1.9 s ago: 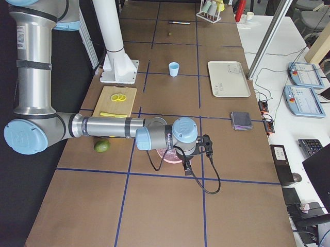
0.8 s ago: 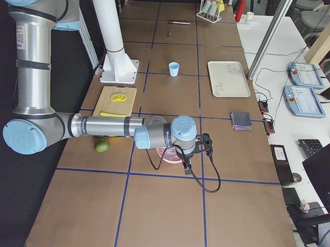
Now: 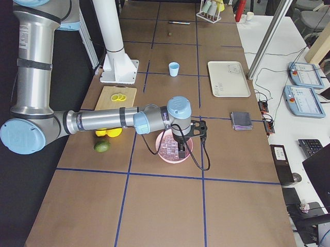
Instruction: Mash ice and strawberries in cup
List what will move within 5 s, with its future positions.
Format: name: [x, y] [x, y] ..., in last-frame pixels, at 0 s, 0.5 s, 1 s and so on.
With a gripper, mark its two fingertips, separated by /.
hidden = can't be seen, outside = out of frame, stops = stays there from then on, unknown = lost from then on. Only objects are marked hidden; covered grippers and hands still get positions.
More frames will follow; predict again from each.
clear ice cube: hidden hidden [180, 153] [180, 153] [180, 153] [180, 153] [180, 153] [180, 153] [180, 153] [181, 152] [187, 135]
robot's right gripper: [183, 139]/[183, 156] [180, 138]/[179, 153] [181, 141]/[181, 152] [181, 143]/[182, 152] [180, 142]/[180, 151] [180, 144]/[181, 153] [180, 145]/[180, 154] [179, 146]/[180, 155] [178, 146]/[178, 154] [178, 147]/[178, 154] [180, 145]/[180, 149]

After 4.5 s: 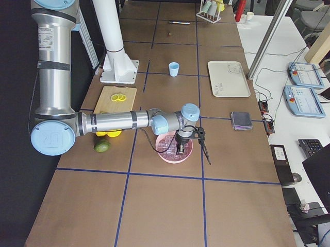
clear ice cube: [180, 153] [186, 137] [193, 120] [196, 101] [186, 76] [181, 70] [176, 64] [174, 63] [174, 64] hidden hidden
robot's right gripper: [178, 147]/[178, 154] [179, 146]/[180, 149] [187, 132]/[187, 135] [195, 95]/[195, 97] [182, 67]/[181, 70] [175, 60]/[174, 62] [175, 61]/[175, 63] [175, 62]/[175, 64] [175, 61]/[174, 64] [175, 59]/[174, 65] [178, 56]/[176, 64]

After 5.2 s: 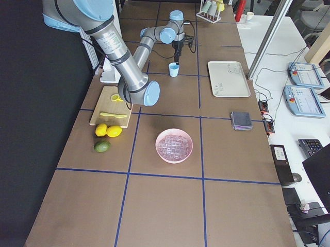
robot's right gripper: [180, 56]/[177, 65] [182, 68]/[182, 77] [181, 95]/[183, 107] [175, 119]/[178, 132] [172, 130]/[174, 142] [171, 139]/[172, 148] [170, 144]/[171, 152] [170, 145]/[171, 153] [169, 146]/[170, 155] stops

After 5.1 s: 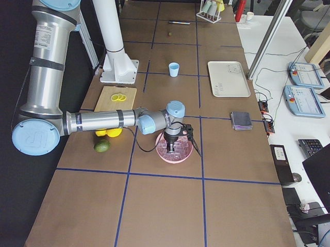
clear ice cube: [171, 153] [177, 135] [183, 116] [183, 87] [178, 63] [176, 63] [175, 63] [174, 64] [174, 65] hidden hidden
robot's right gripper: [169, 148]/[169, 152] [171, 137]/[171, 140] [184, 108]/[185, 111] [183, 68]/[183, 71] [174, 57]/[174, 58] [174, 59]/[174, 60] [175, 61]/[175, 63] [174, 64]/[174, 65] [174, 64]/[173, 66] [174, 61]/[173, 66] [174, 58]/[173, 64]

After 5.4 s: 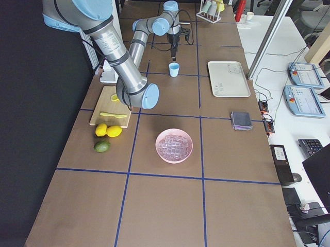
clear ice cube: [173, 150] [173, 150] [173, 150] [173, 150] [173, 150] [173, 150] [173, 150] [173, 150] [174, 147] [175, 132] [177, 117]
robot's right gripper: [176, 53]/[174, 61] [180, 66]/[180, 76] [178, 88]/[178, 100] [176, 112]/[177, 125] [175, 130]/[175, 144] [176, 135]/[177, 149] [174, 137]/[175, 148] [174, 139]/[174, 149] [173, 140]/[173, 149] [174, 141]/[174, 145] [175, 122]/[175, 125]

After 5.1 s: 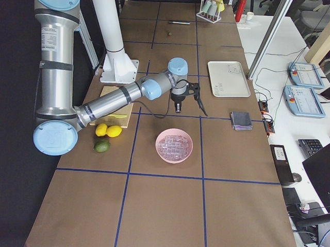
clear ice cube: [178, 112] [176, 75] [173, 65] [171, 62] hidden hidden hidden hidden hidden hidden hidden
robot's left gripper: outside outside outside outside outside outside outside outside outside outside outside/[182, 3]
robot's right gripper: [177, 111]/[178, 114] [177, 73]/[176, 75] [172, 61]/[172, 63] [172, 62]/[172, 63] [173, 62]/[173, 64] [174, 62]/[173, 65] [174, 58]/[173, 65] [176, 53]/[174, 61] [176, 48]/[174, 56] [187, 51]/[186, 60] [194, 69]/[196, 80]

